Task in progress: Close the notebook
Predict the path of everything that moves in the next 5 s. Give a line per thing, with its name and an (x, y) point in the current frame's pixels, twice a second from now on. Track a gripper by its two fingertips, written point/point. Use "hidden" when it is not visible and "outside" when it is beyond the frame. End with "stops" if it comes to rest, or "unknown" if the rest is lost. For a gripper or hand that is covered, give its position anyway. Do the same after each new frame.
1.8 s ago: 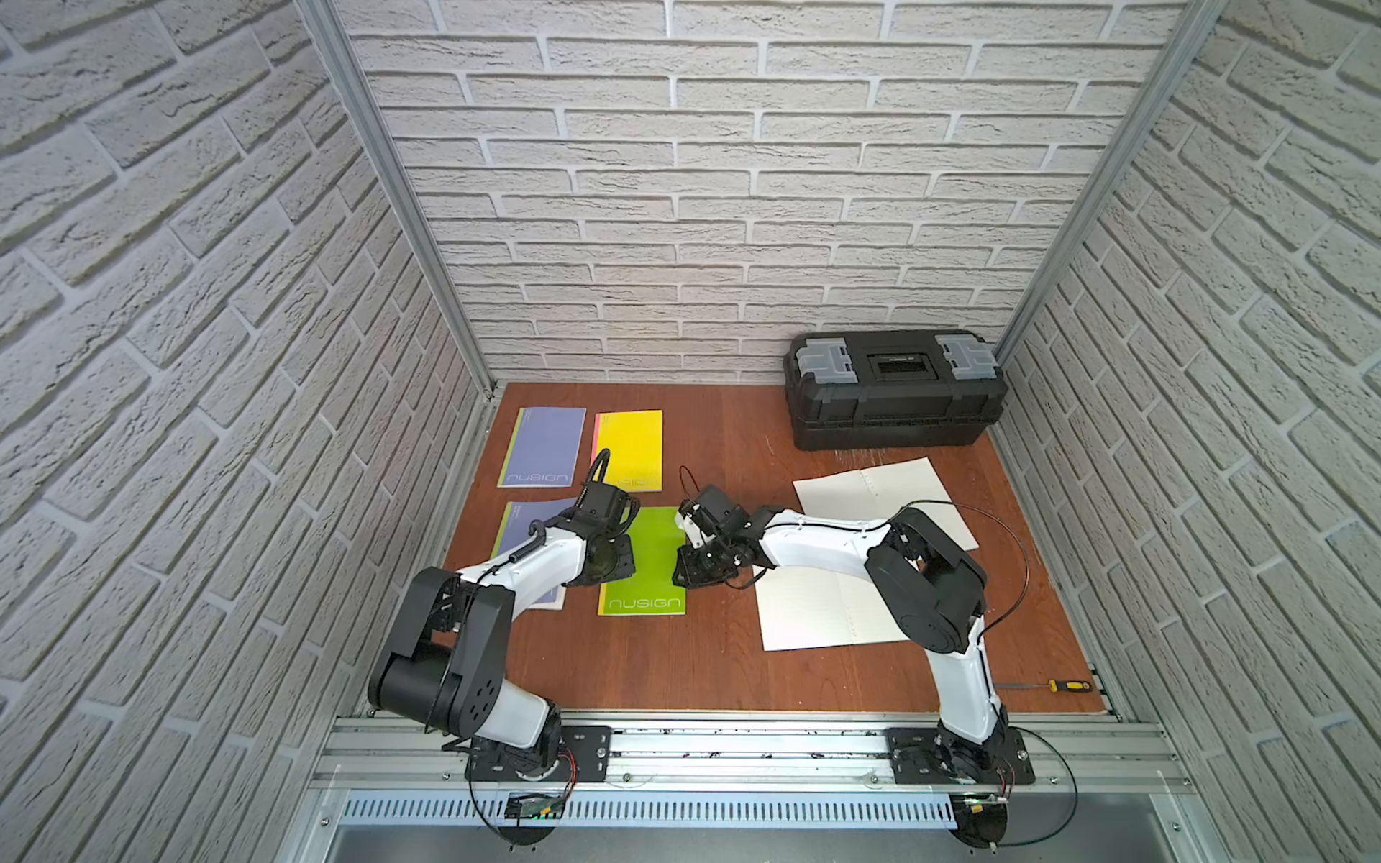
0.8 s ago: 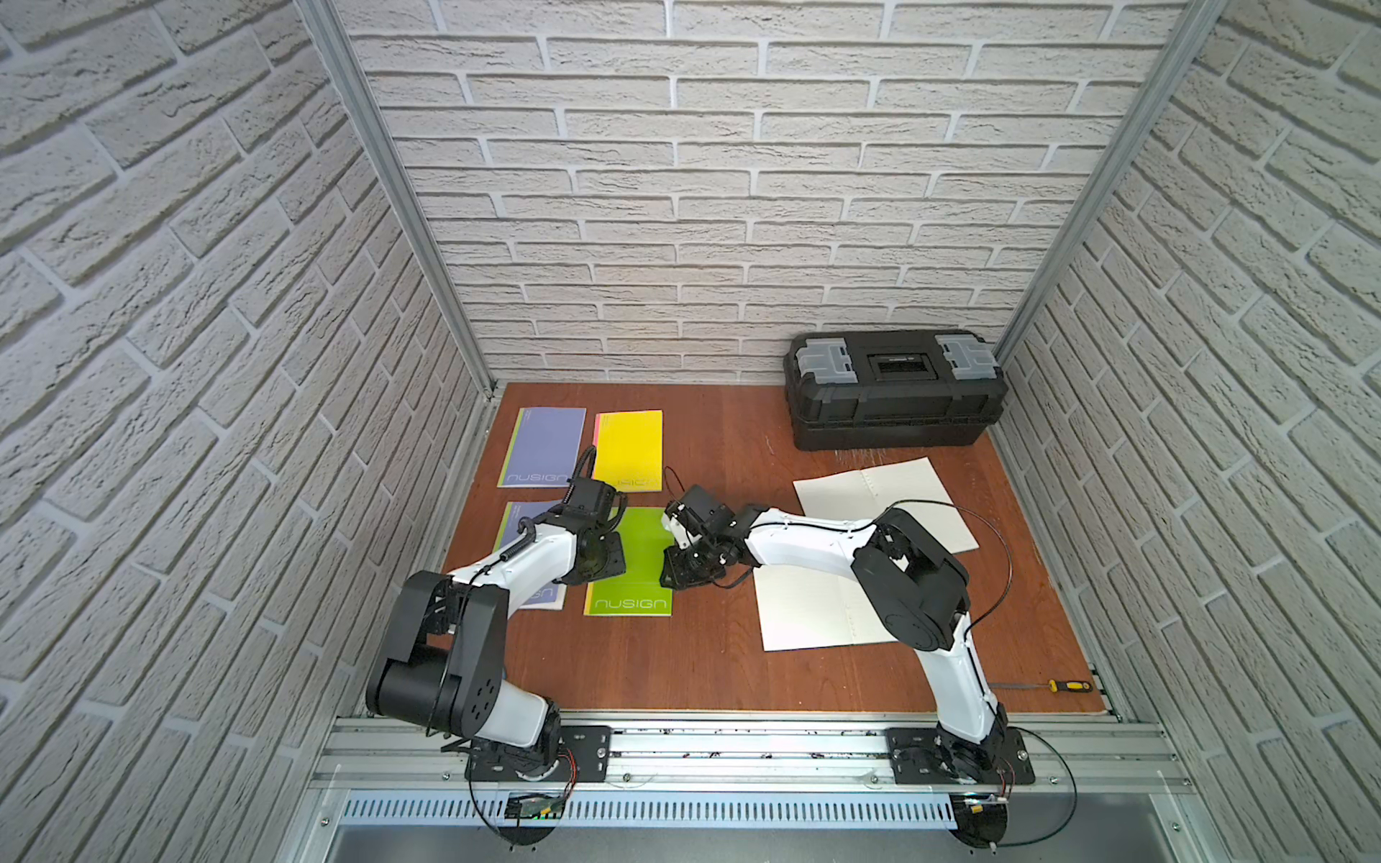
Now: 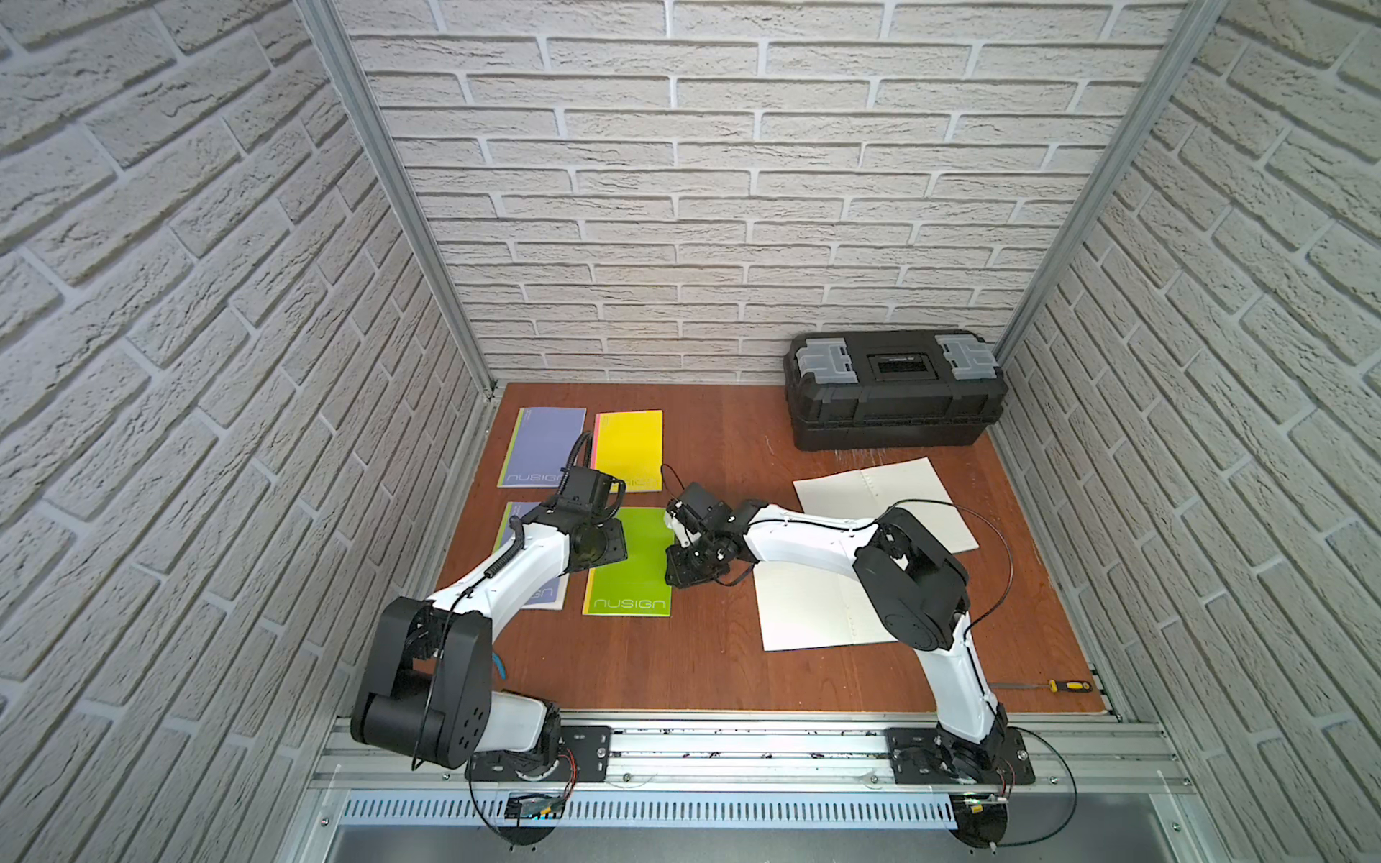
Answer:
yellow notebook with white pages: (842, 587) (842, 587) (842, 587) (842, 587) (842, 587) (836, 585) (823, 579) (810, 573) stops
robot's left gripper: (589, 554)/(619, 547) (609, 544)/(639, 540) (638, 543)/(668, 540) (647, 544)/(677, 541) (648, 544)/(678, 541) (647, 545)/(677, 542) (649, 546)/(679, 543) (679, 560)/(708, 558) (698, 565)/(726, 563) (709, 573)/(736, 572) (715, 573)/(742, 572)
robot's right gripper: (667, 580)/(680, 577) (696, 570)/(709, 567) (775, 559)/(790, 559) (825, 579)/(842, 581) (833, 604)/(850, 607) (825, 600)/(842, 603) (799, 589)/(814, 591) (788, 585)/(804, 587) (814, 580)/(834, 583) (857, 585)/(878, 591) (876, 593)/(897, 601)

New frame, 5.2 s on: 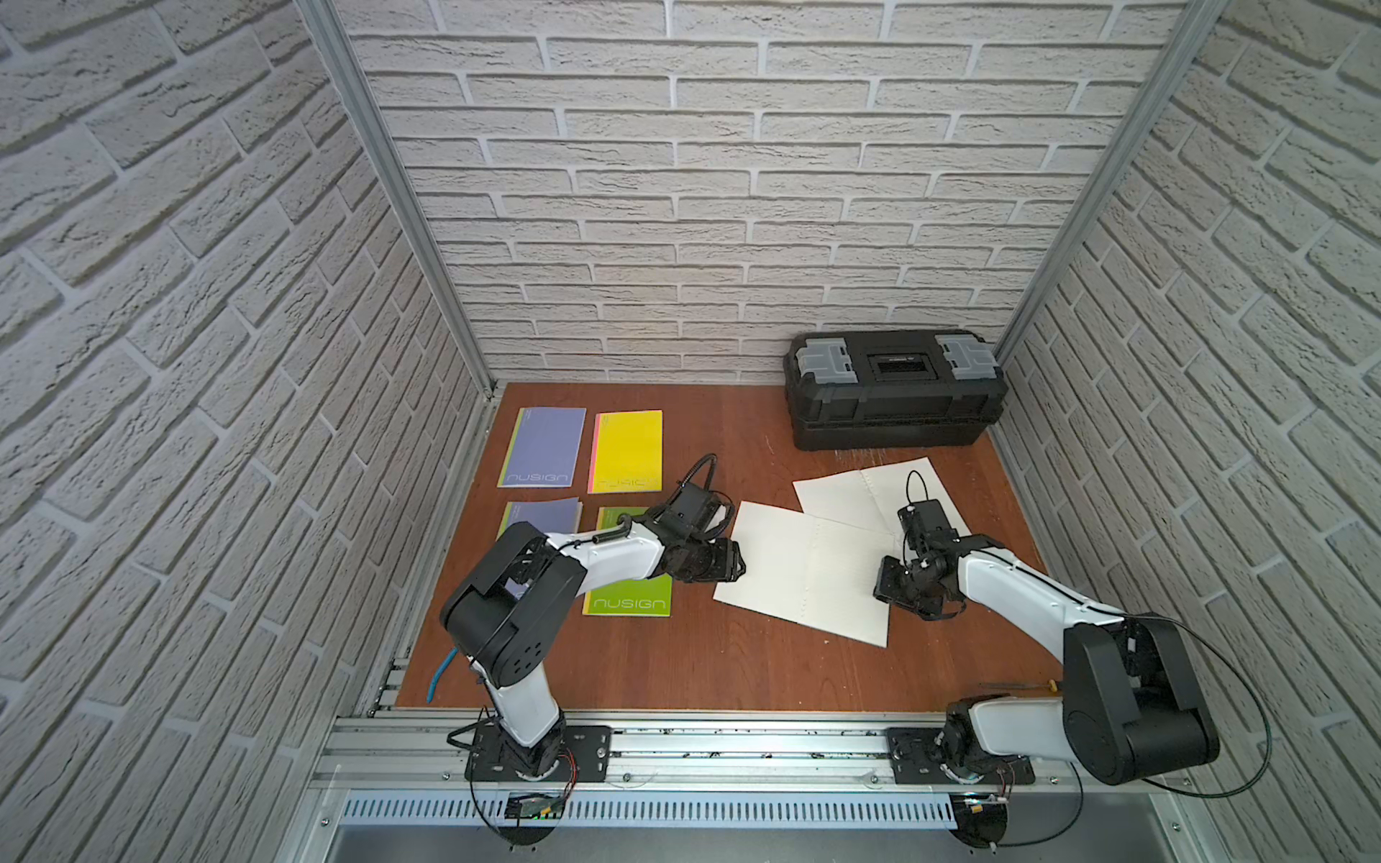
robot's left gripper: (718, 572)/(745, 571) (725, 573)/(751, 571) (731, 573)/(756, 571) (717, 576)/(744, 575) (717, 587)/(746, 587) (722, 588)/(751, 587) (725, 582)/(754, 581) (728, 576)/(757, 575) (740, 574)/(767, 572) (750, 568)/(777, 566) (766, 546)/(788, 545)

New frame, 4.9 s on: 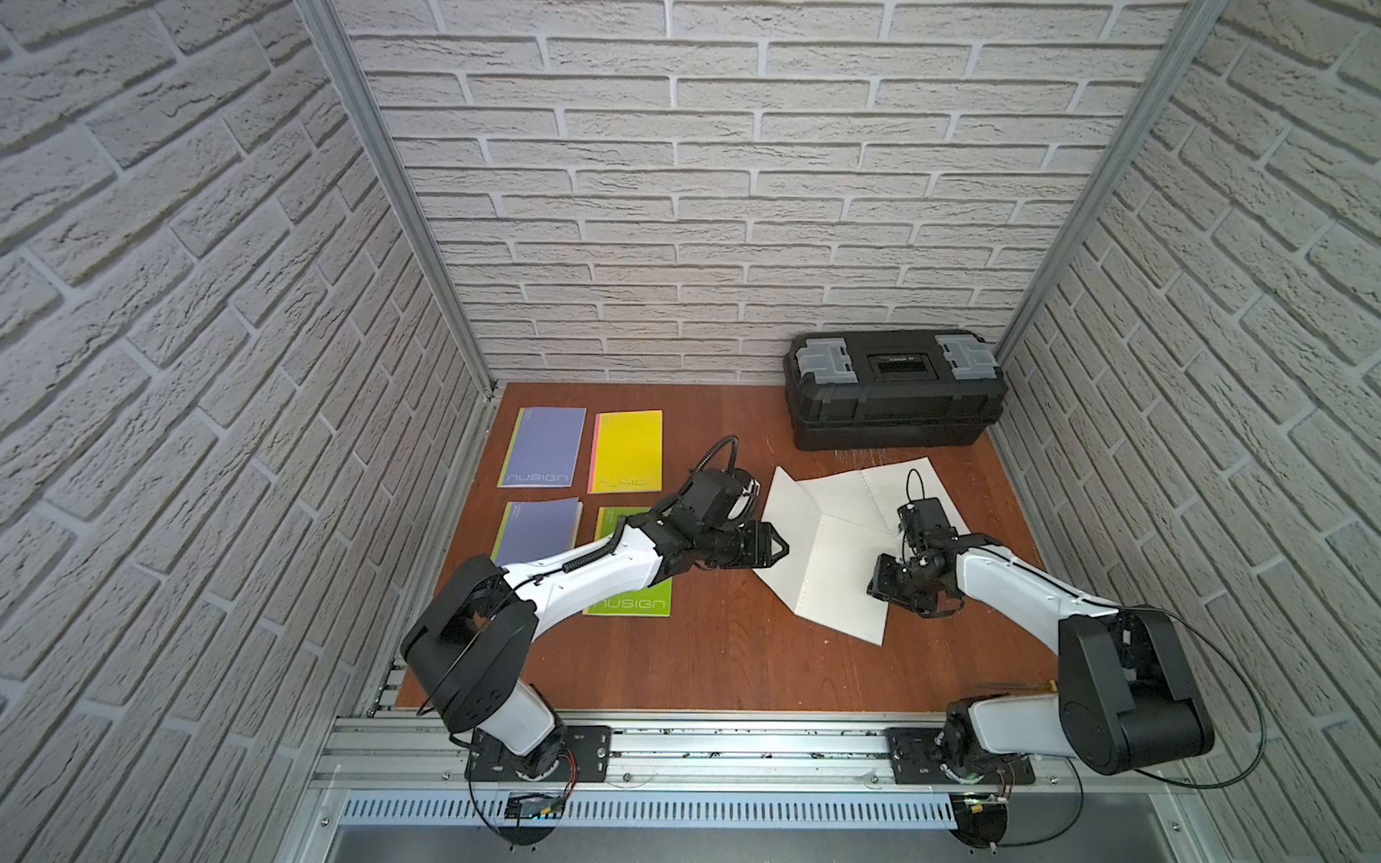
yellow notebook with white pages: (822, 561) (822, 561) (816, 559) (775, 554) (736, 554) (736, 554) (739, 556) (745, 557) stops
robot's left gripper: (762, 550)/(787, 549) (768, 555)/(777, 555) (759, 552)/(760, 552) (722, 557)/(723, 557) (689, 560)/(691, 560) (684, 561)/(703, 558) (706, 548)/(726, 546) (736, 553)/(756, 552) (750, 556)/(769, 555) (741, 569)/(758, 569) (718, 575)/(736, 576)
robot's right gripper: (870, 592)/(888, 598) (870, 592)/(888, 598) (869, 591)/(888, 598) (868, 591)/(886, 598) (835, 584)/(853, 589) (809, 570)/(826, 575) (808, 570)/(825, 575) (811, 560)/(829, 564) (813, 560)/(831, 564) (805, 566)/(823, 570) (787, 583)/(803, 585)

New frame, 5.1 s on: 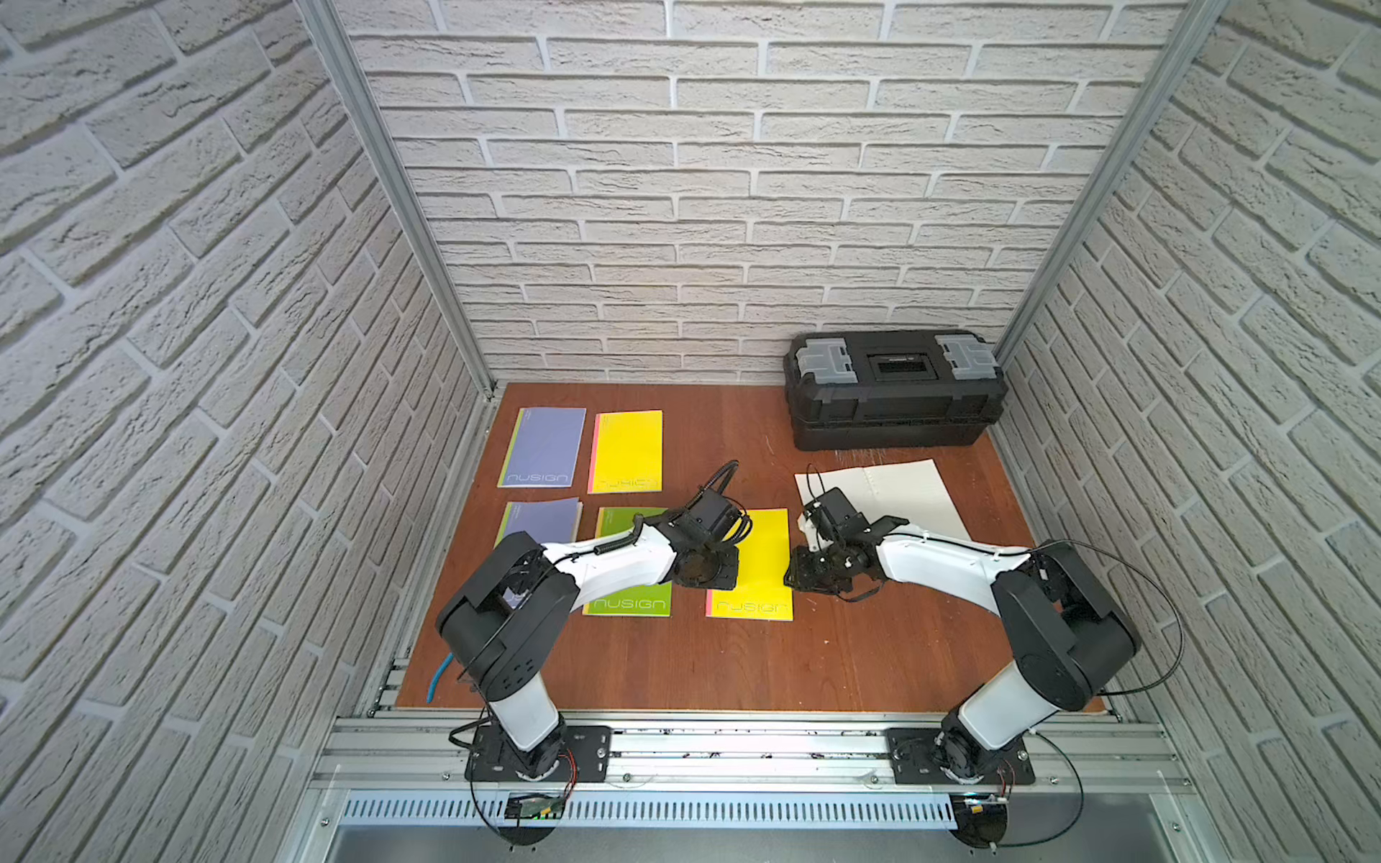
yellow notebook with white pages: (751, 563) (749, 563) (747, 561) (737, 539) (736, 501) (730, 476) (723, 457) stops
robot's left gripper: (715, 575)/(734, 577) (705, 579)/(724, 580) (703, 578)/(722, 578) (699, 554)/(716, 554) (701, 515)/(717, 514) (698, 493)/(714, 491) (690, 470)/(705, 467) (685, 465)/(704, 462) (680, 470)/(703, 466) (699, 493)/(724, 491) (734, 510)/(760, 510)
robot's right gripper: (784, 582)/(799, 584) (778, 580)/(789, 581) (777, 578)/(786, 579) (765, 555)/(774, 556) (762, 512)/(771, 513) (756, 482)/(765, 484) (745, 465)/(754, 467) (738, 455)/(751, 459) (754, 478)/(769, 481) (837, 507)/(855, 511) (861, 520)/(880, 525)

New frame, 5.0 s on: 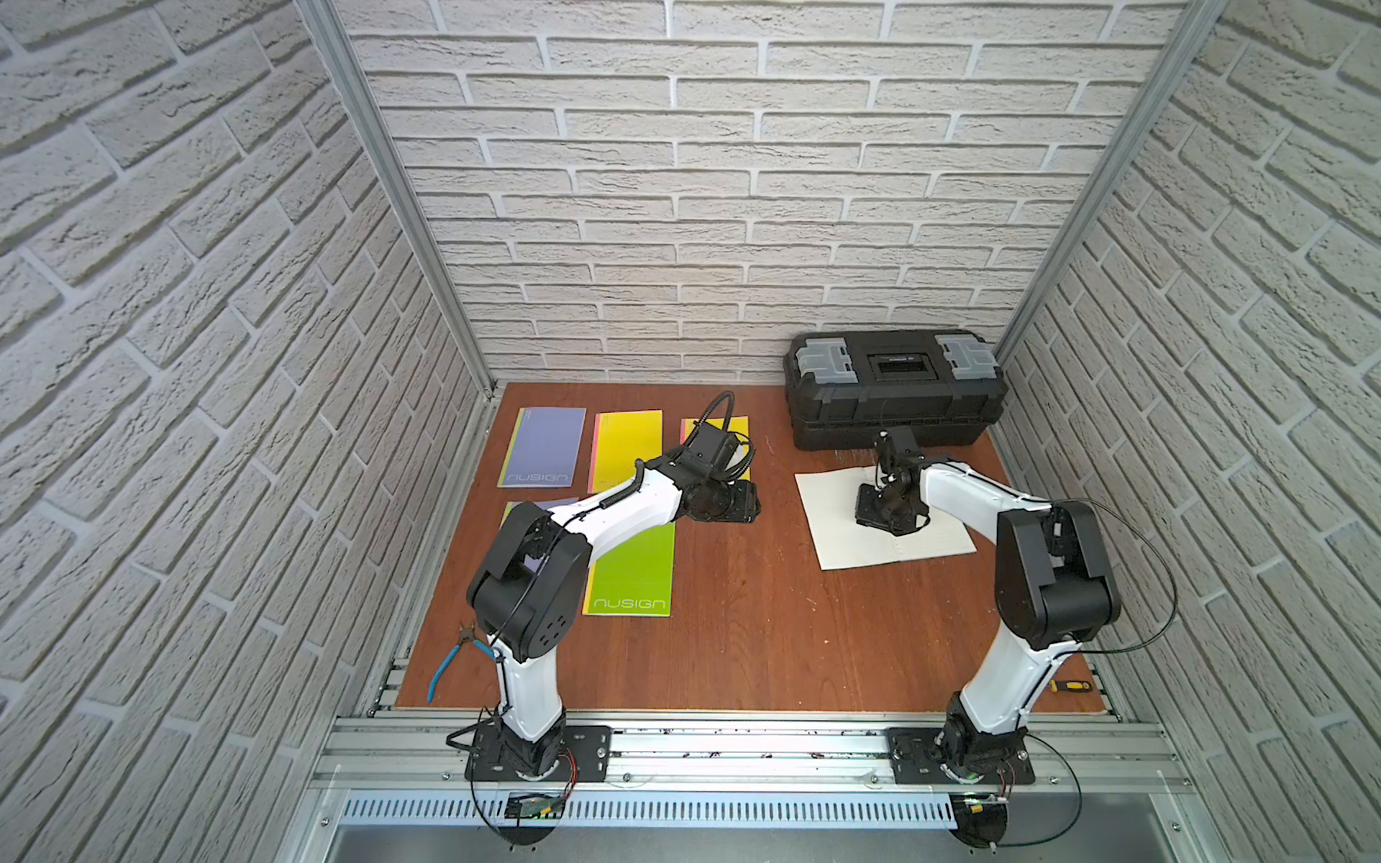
purple notebook with white pages: (883, 513) (883, 513) (883, 513) (883, 513) (868, 518) (847, 533) (834, 541) stops
robot's left gripper: (734, 510)/(760, 510) (747, 521)/(773, 522) (747, 523)/(773, 524) (748, 526)/(773, 526) (750, 524)/(775, 525) (750, 529)/(775, 529) (747, 543)/(772, 542) (755, 541)/(778, 540) (760, 547)/(779, 542) (770, 545)/(779, 542) (767, 549)/(768, 549)
robot's right gripper: (861, 520)/(880, 525) (876, 521)/(895, 527) (874, 521)/(892, 527) (872, 521)/(889, 527) (853, 529)/(870, 534) (833, 548)/(850, 551) (820, 557)/(837, 560) (817, 562)/(834, 565) stops

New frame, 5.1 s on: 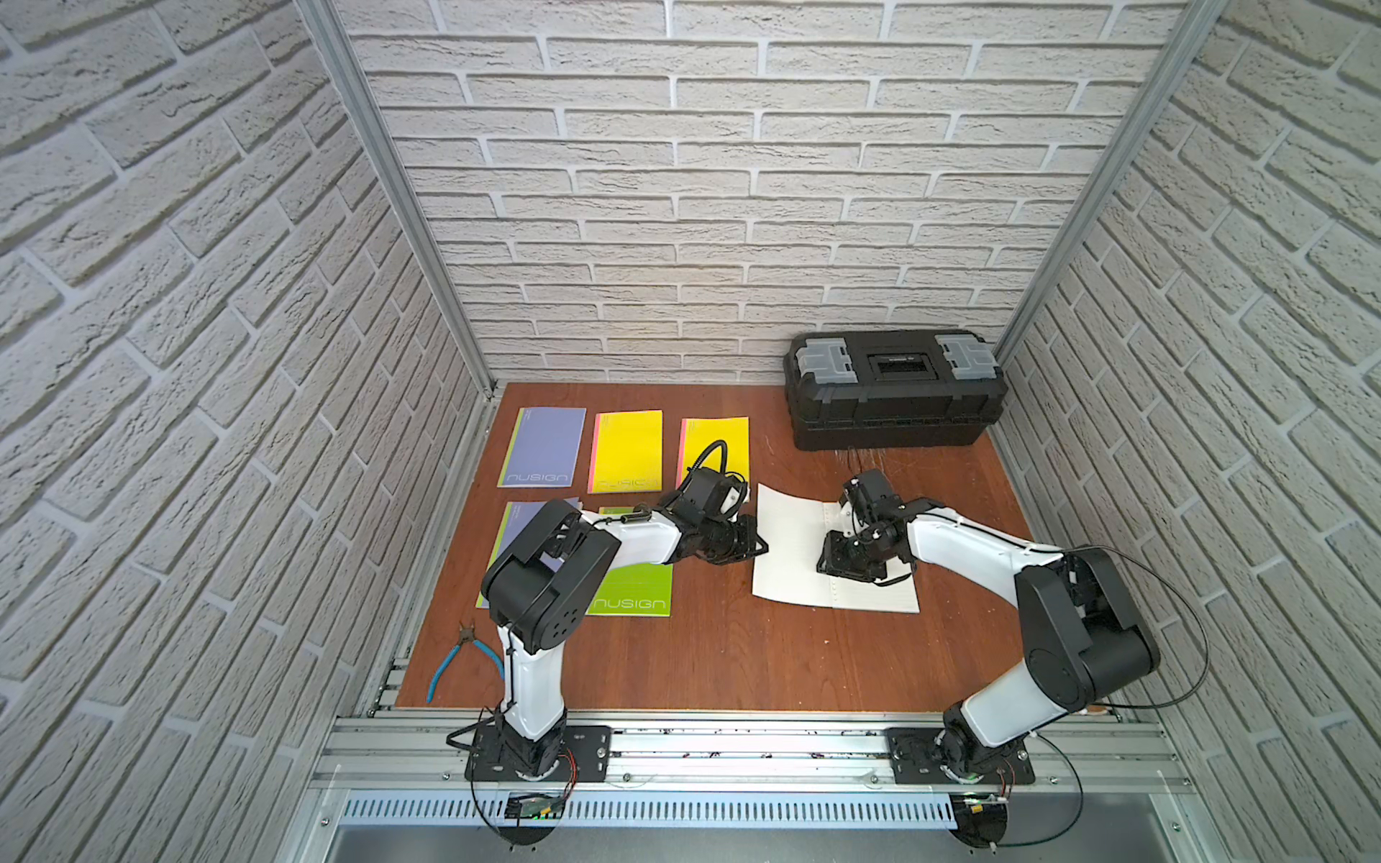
purple notebook with white pages: (831, 550) (803, 554) (774, 559) (744, 563) (747, 563) (758, 559) stops
robot's left gripper: (766, 549)/(767, 549) (731, 555)/(733, 555) (689, 566)/(691, 565) (674, 559)/(683, 556) (675, 552)/(690, 547) (701, 542)/(716, 539) (728, 535)/(743, 533) (756, 526)/(771, 525) (761, 543)/(775, 542) (757, 558)/(772, 558) (756, 567)/(771, 568)
robot's right gripper: (818, 569)/(836, 573) (824, 563)/(843, 566) (825, 563)/(844, 567) (816, 559)/(834, 563) (810, 559)/(827, 563) (804, 557)/(820, 562) (786, 557)/(801, 562) (798, 552)/(815, 557) (820, 541)/(841, 546) (821, 540)/(842, 545) (811, 553)/(830, 557)

